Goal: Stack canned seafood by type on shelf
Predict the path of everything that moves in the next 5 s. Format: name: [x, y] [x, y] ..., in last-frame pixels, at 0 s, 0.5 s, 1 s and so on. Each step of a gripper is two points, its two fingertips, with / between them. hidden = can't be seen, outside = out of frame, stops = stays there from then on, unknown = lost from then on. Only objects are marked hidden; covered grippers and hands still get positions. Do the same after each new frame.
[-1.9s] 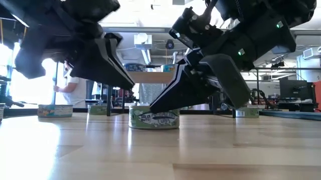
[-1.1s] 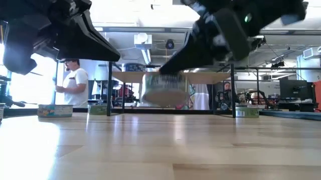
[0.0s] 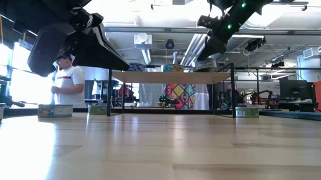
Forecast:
dark blue albacore tuna can: [0, 113] [0, 113] [0, 113] [0, 113] [0, 113] [0, 113] [2, 114] [4, 116] [6, 118] [50, 118] [97, 118]
robot's left gripper: [129, 67]/[129, 67] [129, 67]/[129, 67] [110, 7]/[110, 7] outside [63, 29]/[63, 29] [19, 70]/[17, 68] outside [41, 15]/[18, 1] outside [34, 109]/[11, 120] [121, 82]/[107, 91]
robot's right gripper: [198, 60]/[198, 60] [202, 61]/[203, 60] [208, 31]/[207, 33] [286, 65]/[285, 65] [266, 56]/[266, 56] [242, 50]/[242, 50] [211, 80]/[211, 80] [166, 65]/[166, 65] [158, 67]/[158, 67] [157, 65]/[157, 65] [157, 65]/[157, 65]

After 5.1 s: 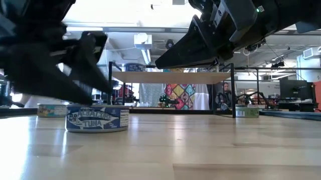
dark blue albacore tuna can: [97, 118] [104, 102] [110, 85] [124, 53] [139, 26] [137, 58] [137, 62] [139, 66] [140, 66] [145, 64] [149, 63]
robot's left gripper: [111, 93]/[94, 104] [102, 114]/[91, 126] [105, 96]/[105, 97] [121, 5]/[121, 5] [139, 24]/[139, 24] [138, 57]/[138, 57] [139, 56]/[139, 56] [138, 63]/[138, 63] [138, 58]/[138, 58] [141, 48]/[141, 48] [141, 47]/[141, 47]
robot's right gripper: [157, 66]/[157, 66] [157, 66]/[157, 66] [155, 60]/[155, 60] outside [194, 76]/[194, 76] [183, 82]/[183, 82] [182, 79]/[182, 79] [179, 74]/[179, 74] stops

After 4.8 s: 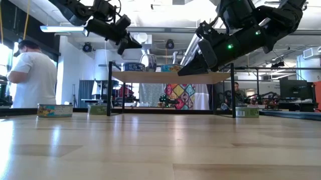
dark blue albacore tuna can: [148, 63] [150, 62] [149, 62] [147, 64] [148, 65] [153, 38] [176, 28] [182, 25] [178, 31] [168, 49] [163, 54]
robot's left gripper: [141, 47]/[141, 47] [143, 47]/[143, 47] [141, 53]/[141, 53] [141, 57]/[141, 57] [142, 53]/[142, 53] [135, 48]/[135, 48] [138, 63]/[138, 63] [136, 72]/[136, 72] [138, 68]/[138, 68] [151, 38]/[151, 38] [167, 16]/[165, 18]
robot's right gripper: [178, 75]/[178, 75] [169, 55]/[170, 56] [148, 45]/[157, 46] [142, 55]/[151, 57] [148, 60]/[151, 60] [151, 35]/[154, 35] [180, 20]/[183, 21] [185, 18]/[187, 18] [184, 17]/[187, 18] [169, 47]/[170, 46] [167, 46]/[168, 45]

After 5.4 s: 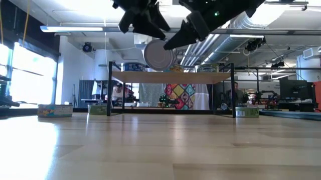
dark blue albacore tuna can: [160, 55] [157, 48] [157, 48] [152, 45] [146, 48] [140, 56] [136, 62] [134, 64] [135, 64] [135, 66] [135, 67]
robot's left gripper: [168, 33]/[163, 41] [161, 45]/[154, 53] [164, 43]/[160, 48] [158, 46]/[156, 49] [151, 26]/[151, 31] [145, 50]/[145, 54] [142, 58]/[141, 61] [139, 60]/[138, 64] [141, 59]/[140, 65] [142, 58]/[141, 65] [140, 49]/[139, 55]
robot's right gripper: [165, 46]/[166, 46] [162, 41]/[164, 41] [162, 40]/[163, 40] [175, 41]/[178, 40] [199, 72]/[200, 69] [205, 84]/[206, 81] [202, 81]/[204, 78] [202, 81]/[203, 78] [202, 81]/[203, 78] [199, 78]/[201, 76] [199, 78]/[201, 76]

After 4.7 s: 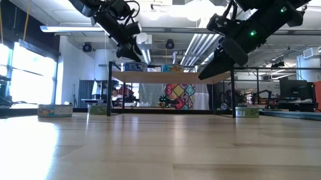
turquoise yellowfin tuna can: hidden hidden hidden hidden hidden hidden hidden [262, 122] [235, 120] [230, 120] [215, 115]
robot's left gripper: [141, 55]/[140, 61] [137, 45]/[139, 50] [136, 44]/[138, 47] [111, 61]/[115, 67] [120, 80]/[122, 80] [119, 87]/[121, 88] [126, 73]/[128, 75] [127, 73]/[129, 73] [127, 73]/[129, 72] [128, 73]/[130, 72] [146, 54]/[142, 61]
robot's right gripper: [199, 78]/[201, 76] [197, 76]/[199, 74] [184, 59]/[188, 60] [185, 56]/[187, 59] [190, 51]/[189, 56] outside outside [266, 54]/[266, 54] [259, 67]/[248, 70] [253, 135]/[235, 122] [231, 119]/[230, 119]

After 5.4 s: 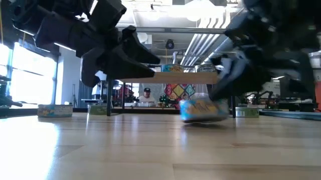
turquoise yellowfin tuna can: [204, 110] [176, 87] [176, 87] [175, 85] [168, 85] [162, 91] [140, 111] [141, 113] [153, 115] [163, 116] [163, 116]
robot's left gripper: [160, 62]/[154, 75] [164, 80]/[159, 93] [168, 83]/[167, 96] [166, 85]/[166, 91] [161, 77]/[161, 86] [158, 80]/[158, 90] [143, 96]/[143, 108] [144, 100]/[145, 105] [160, 100]/[158, 104] [158, 104]/[156, 107] [157, 101]/[154, 104]
robot's right gripper: [210, 98]/[210, 98] [178, 69]/[178, 69] [177, 69]/[177, 69] [172, 56]/[170, 61] [169, 71]/[168, 72] [173, 76]/[173, 76] [179, 81]/[179, 81] [162, 66]/[162, 69] [163, 69]/[161, 71] [164, 94]/[159, 93] [171, 116]/[165, 113]

